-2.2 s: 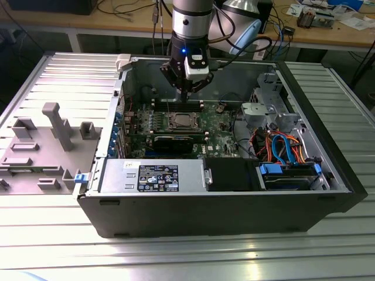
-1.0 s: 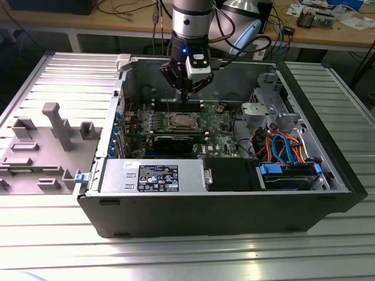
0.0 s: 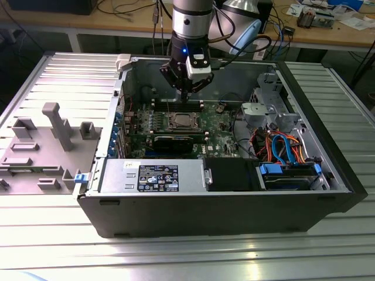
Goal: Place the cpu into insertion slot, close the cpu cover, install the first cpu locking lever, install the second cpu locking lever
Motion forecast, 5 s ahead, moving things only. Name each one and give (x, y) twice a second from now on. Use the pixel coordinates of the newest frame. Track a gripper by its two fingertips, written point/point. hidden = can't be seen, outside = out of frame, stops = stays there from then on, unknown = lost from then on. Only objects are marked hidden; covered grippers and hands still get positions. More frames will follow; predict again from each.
gripper: (185, 104)/(185, 104) (185, 104)/(185, 104) (185, 104)/(185, 104) (185, 104)/(185, 104) (185, 104)/(185, 104) (185, 104)/(185, 104) (185, 104)/(185, 104) (184, 105)/(183, 105) (180, 105)/(179, 105) (177, 106)/(176, 106) (171, 106)/(171, 106)

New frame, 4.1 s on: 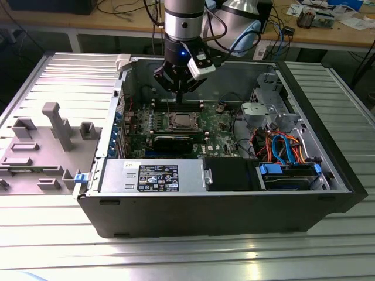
gripper: (180, 105)/(179, 105) (175, 106)/(175, 106) (170, 106)/(170, 106) (166, 106)/(166, 106) (164, 106)/(164, 106) (163, 104)/(163, 104) (163, 102)/(163, 102) (163, 100)/(163, 100) (164, 100)/(163, 100) (165, 99)/(165, 100) (167, 100)/(167, 100)

